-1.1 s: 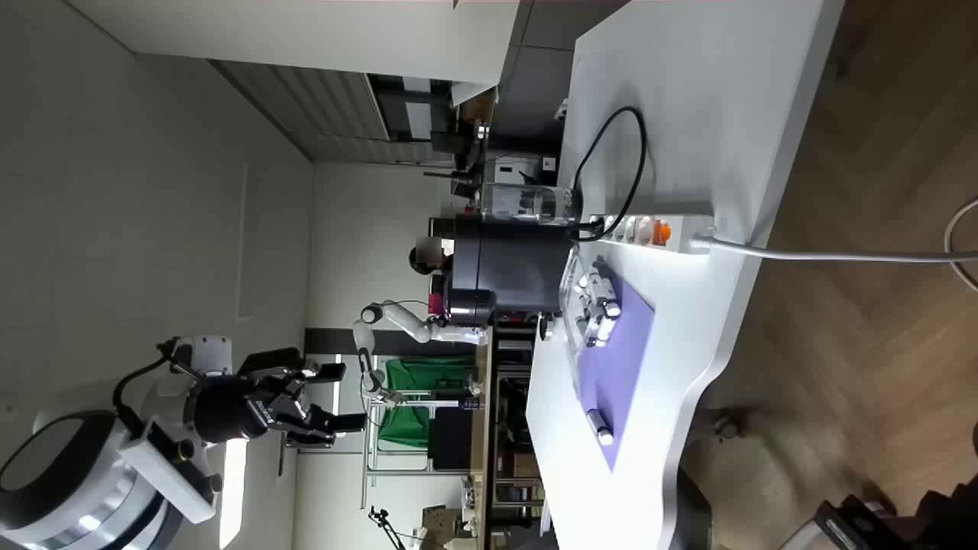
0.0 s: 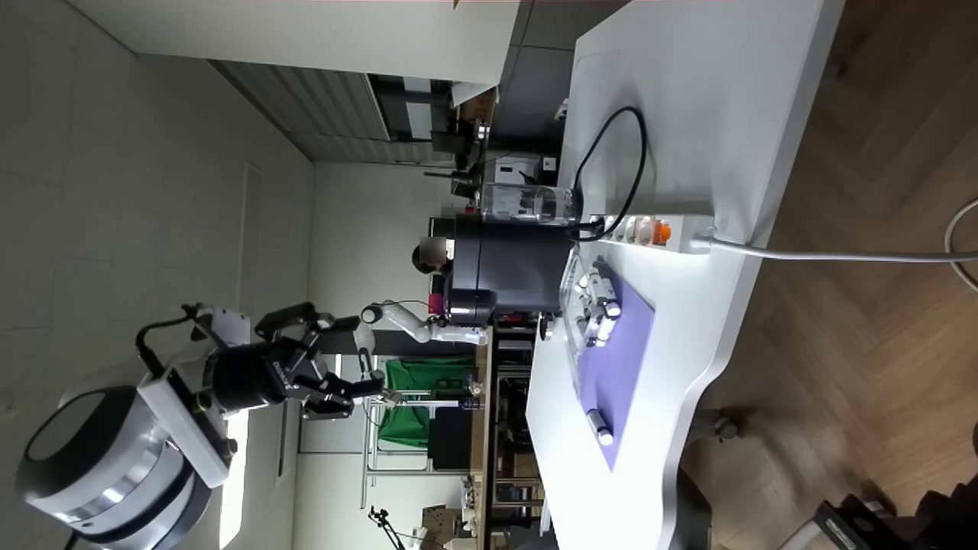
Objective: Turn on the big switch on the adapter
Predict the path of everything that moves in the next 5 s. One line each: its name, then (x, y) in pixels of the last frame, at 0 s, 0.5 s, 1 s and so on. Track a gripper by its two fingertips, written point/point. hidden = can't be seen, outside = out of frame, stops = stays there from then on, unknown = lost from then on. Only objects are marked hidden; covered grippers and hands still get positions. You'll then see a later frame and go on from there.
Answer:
robot gripper: (384, 387)/(361, 322) (438, 333)/(416, 289) (492, 280)/(472, 256) (529, 245)/(511, 236) (529, 247)/(516, 244) (570, 249)/(558, 246) (603, 246)/(592, 244) (635, 244)/(626, 242) (648, 238)/(639, 237) (655, 234)/(646, 232) (660, 230)/(652, 229)

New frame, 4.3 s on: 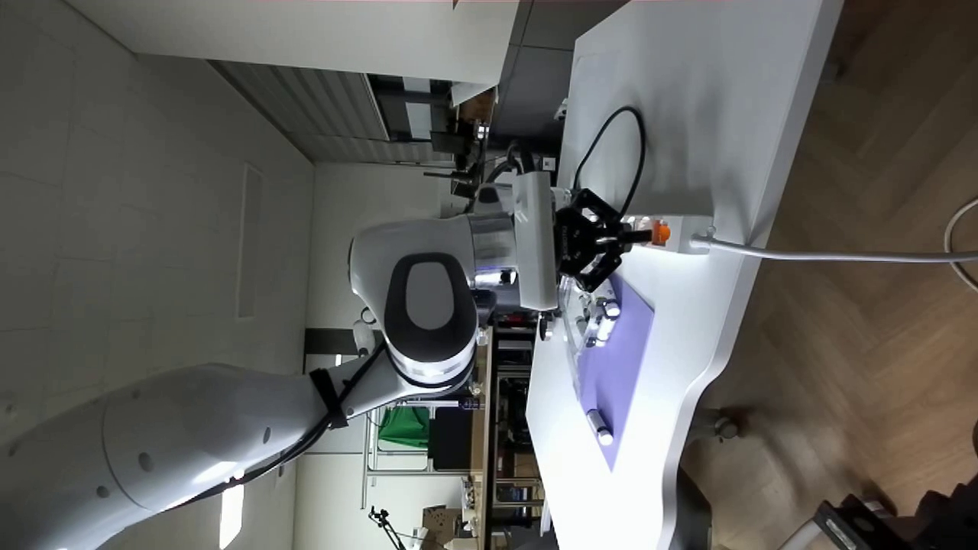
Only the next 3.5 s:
robot gripper: (653, 235)/(643, 234) (658, 232)/(649, 231) (663, 228)/(655, 227) (667, 225)/(659, 225) (658, 227)/(649, 226) (649, 229)/(639, 228) (569, 210)/(567, 233) (512, 197)/(515, 237)

